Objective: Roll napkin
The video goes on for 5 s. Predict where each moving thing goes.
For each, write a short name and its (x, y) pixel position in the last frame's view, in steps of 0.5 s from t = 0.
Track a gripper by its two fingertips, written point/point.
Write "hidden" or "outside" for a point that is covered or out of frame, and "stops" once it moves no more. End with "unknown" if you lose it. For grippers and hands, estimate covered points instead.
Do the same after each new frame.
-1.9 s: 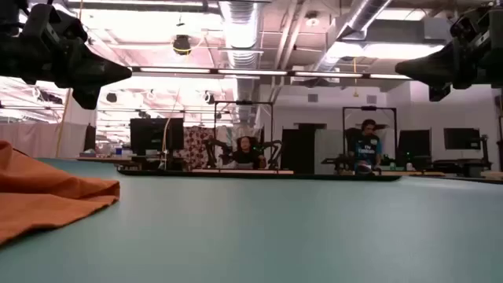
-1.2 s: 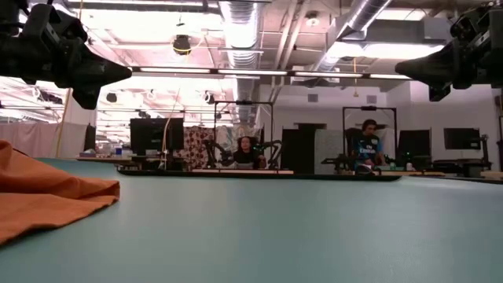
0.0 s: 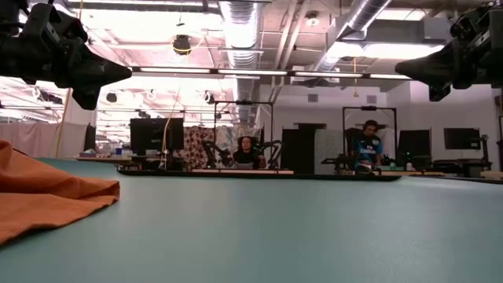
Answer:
robot's left gripper: (129, 73)/(129, 73) (130, 74)/(130, 74) (131, 73)/(131, 73) (133, 72)/(133, 72) (132, 83)/(132, 83) (131, 85)/(131, 85) (126, 25)/(124, 21) outside (107, 8)/outside (102, 22)/(94, 10) (113, 32)/(107, 22)
robot's right gripper: (393, 76)/(393, 77) (394, 75)/(394, 76) (394, 75)/(394, 76) (402, 26)/(399, 32) (399, 39)/(396, 45) (397, 60)/(395, 64) (404, 22)/(398, 32) outside outside (135, 72)/(142, 89) (29, 113)/(52, 118)

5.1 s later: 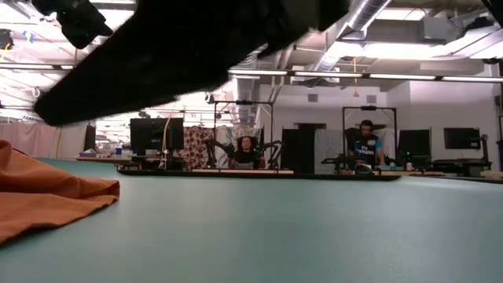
orange cloth napkin: (38, 193) (38, 193) (50, 181) (98, 150) (196, 126) (234, 142) (246, 144) (256, 149) (259, 153) stops
robot's left gripper: (113, 32)/(107, 23) (116, 35)/(111, 26) (114, 37)/(110, 29) (112, 33)/(107, 23) (135, 17)/(129, 6) (169, 83)/(165, 77) (163, 188)/(163, 189) (164, 119)/(164, 119) (205, 98)/(203, 100) (265, 144)/(264, 161) (258, 172)/(258, 186)
robot's right gripper: outside/(23, 117) outside outside (147, 10)/(147, 10) outside (287, 46)/(288, 46) (291, 41)/(292, 41) (324, 67)/(324, 67) (326, 81)/(326, 81) stops

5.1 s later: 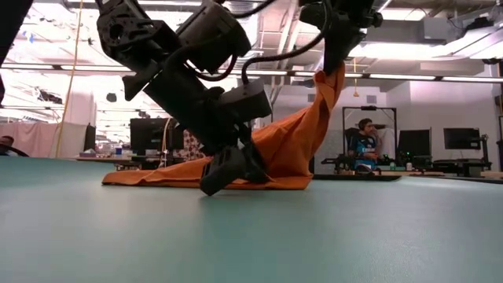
orange cloth napkin: (259, 153) (257, 153) (245, 135) (230, 113) (216, 90) (206, 101) (236, 118) (226, 134) (216, 150) (206, 167) (200, 167)
robot's left gripper: (254, 178)/(253, 190) (237, 186)/(237, 186) (187, 27)/(187, 27) outside outside outside (136, 35)/(136, 35) (67, 58)/(67, 58) (28, 50)/(28, 50) (24, 39)/(24, 39) (31, 39)/(31, 39)
robot's right gripper: (324, 78)/(324, 78) (324, 78)/(324, 78) (326, 78)/(326, 78) (326, 25)/(327, 25) (322, 19)/(323, 19) outside (322, 27)/(321, 27) (391, 103)/(385, 104) (373, 63)/(382, 84) (428, 173)/(435, 182) (393, 207)/(402, 214)

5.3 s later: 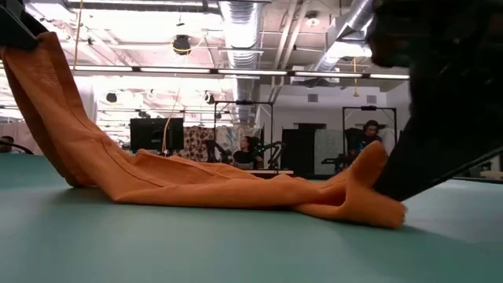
orange cloth napkin: (196, 167) (200, 147) (225, 107) (211, 106) (209, 101) (234, 97) (234, 108) (227, 123) (220, 138) (222, 145) (221, 153)
robot's left gripper: (33, 39)/(33, 39) (38, 22)/(38, 22) outside outside (121, 4)/(121, 4) outside outside outside (119, 44)/(119, 44) (118, 67)/(118, 67) (106, 94)/(106, 94)
robot's right gripper: (367, 213)/(370, 214) (440, 203)/(440, 203) (440, 55)/(440, 55) (328, 31)/(328, 31) (319, 32)/(320, 32) outside outside outside (316, 77)/(316, 77) (319, 75)/(319, 75) (331, 107)/(331, 107)

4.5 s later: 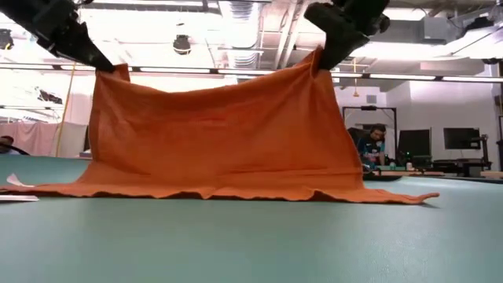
orange cloth napkin: (222, 145) (221, 153) (212, 173) (204, 179) (200, 182) (200, 182) (200, 182) (202, 181) (203, 180) (205, 182) (208, 186)
robot's left gripper: (118, 67)/(118, 67) (106, 94)/(106, 94) (90, 101)/(89, 101) (50, 99)/(36, 95) (61, 108)/(47, 107) (60, 122)/(47, 123) (60, 122)/(47, 123) (60, 122)/(47, 123) (59, 122)/(46, 123) (49, 123)/(36, 122) (31, 162)/(16, 164)
robot's right gripper: (319, 75)/(319, 75) (331, 107)/(331, 107) (344, 138)/(347, 136) (343, 131)/(346, 130) (353, 205)/(352, 191) (360, 200)/(359, 185) (373, 204)/(371, 189) (372, 198)/(372, 197) (399, 189)/(398, 185) (405, 197)/(402, 188) (401, 201)/(398, 187)

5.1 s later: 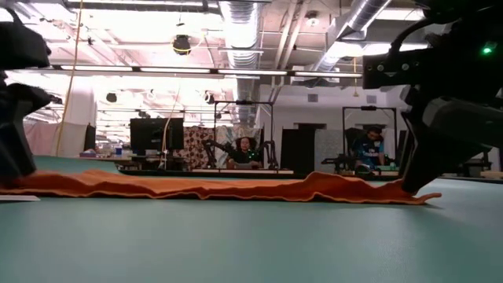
robot's left gripper: (29, 172)/(15, 176) (19, 145)/(5, 150) (12, 152)/outside outside (41, 87)/(38, 92) (107, 43)/(107, 42) (115, 108)/(116, 107) (121, 135)/(123, 136) (118, 164)/(119, 166) (110, 181)/(110, 183) (118, 177)/(118, 177)
robot's right gripper: (400, 201)/(397, 187) (399, 201)/(396, 187) (395, 198)/(393, 185) (393, 198)/(392, 185) (360, 163)/(366, 153) (349, 103)/(358, 102) (320, 131)/(324, 129) (317, 143)/(318, 140) (320, 144)/(320, 141) (320, 144)/(319, 141) (319, 139)/(317, 137)

